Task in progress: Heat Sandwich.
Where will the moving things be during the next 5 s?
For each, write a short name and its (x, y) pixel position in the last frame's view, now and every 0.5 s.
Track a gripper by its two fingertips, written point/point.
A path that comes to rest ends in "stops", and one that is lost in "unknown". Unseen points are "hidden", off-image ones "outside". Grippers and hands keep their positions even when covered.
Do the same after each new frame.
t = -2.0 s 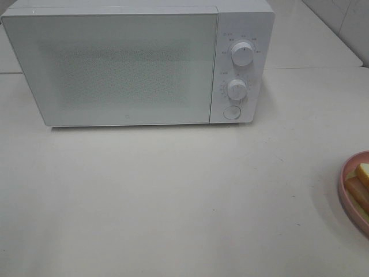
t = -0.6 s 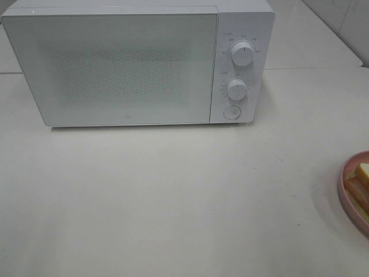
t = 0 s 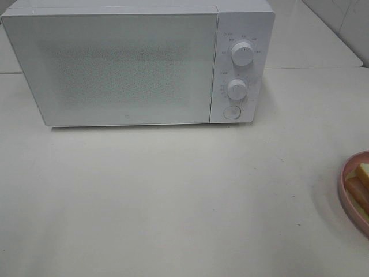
black robot gripper: outside (364, 69)/(366, 69) (323, 84)/(331, 83) (268, 108)/(274, 107) (242, 121)/(248, 120) (242, 116)/(247, 119) (252, 115)/(254, 122) (254, 133)/(255, 139) (243, 136)/(244, 142) (243, 120)/(244, 126) (230, 118)/(231, 124)

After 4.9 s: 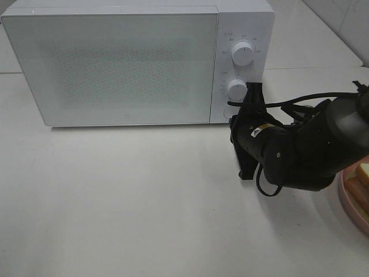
white microwave door: (118, 68) (118, 68) (118, 68) (118, 68) (118, 68) (93, 95) (67, 122) (52, 138) stops
black robot gripper: (231, 119)/(232, 125) (223, 114)/(223, 120) (228, 110)/(228, 116) (228, 110)/(228, 115) (229, 109)/(229, 114) (229, 109)/(229, 114) (229, 109)/(229, 114) (229, 108)/(229, 114) (229, 115)/(230, 121) (228, 137)/(230, 142) (236, 169)/(240, 172)

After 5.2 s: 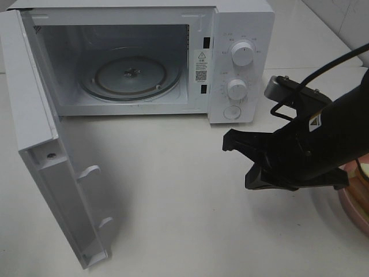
black robot gripper: (246, 184)/(251, 186) (287, 213)/(294, 212) (297, 225)/(304, 223) (319, 216)/(329, 212) (324, 222)/(342, 214) (325, 231)/(351, 218) (319, 237)/(352, 217) (317, 238)/(353, 216) (328, 238)/(354, 216) (350, 230)/(357, 220) (363, 231)/(367, 220)

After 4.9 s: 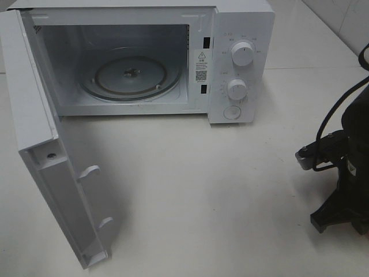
pink plate with sandwich: (368, 195) (368, 184) (368, 176) (368, 172) (368, 169) (359, 166) (337, 157) (304, 152) (267, 152) (246, 152) (226, 153)
black robot gripper: (362, 233)/(367, 222) (368, 225)/(368, 214) (368, 220)/(368, 207) (368, 214)/(368, 198) (368, 202)/(368, 183) (368, 184)/(368, 163) (361, 164)/(365, 141) (333, 154)/(337, 129) (297, 150)/(296, 125) (279, 148)/(275, 124) (264, 145)/(259, 120)

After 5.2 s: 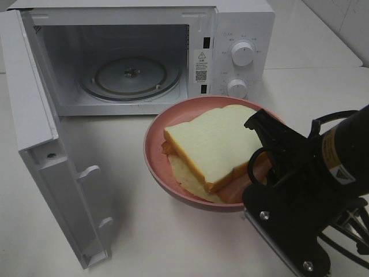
pink plate with sandwich: (218, 153) (222, 146) (214, 134) (190, 123) (155, 111) (136, 98) (124, 87) (120, 80) (116, 71) (118, 70) (123, 72)
black robot gripper: (258, 144)/(252, 119) (267, 137)/(261, 111) (261, 125)/(255, 100) (234, 113)/(226, 90) (194, 100)/(186, 77) (170, 87)/(162, 64) (154, 75)/(145, 54) (143, 68)/(135, 49) (136, 61)/(128, 42) (134, 61)/(128, 42) (139, 63)/(132, 44)

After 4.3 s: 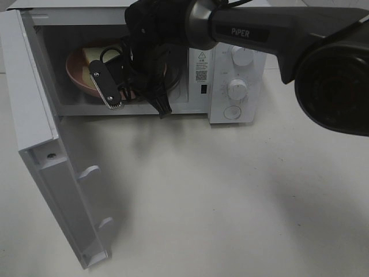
pink plate with sandwich: (115, 69) (121, 71) (127, 73) stops
black robot gripper: (133, 60)/(126, 42) (137, 62)/(130, 43) (142, 65)/(135, 45) (149, 79)/(137, 43) (159, 97)/(147, 39) (175, 118)/(166, 35) (200, 128)/(199, 32) (230, 141)/(236, 36) outside outside outside

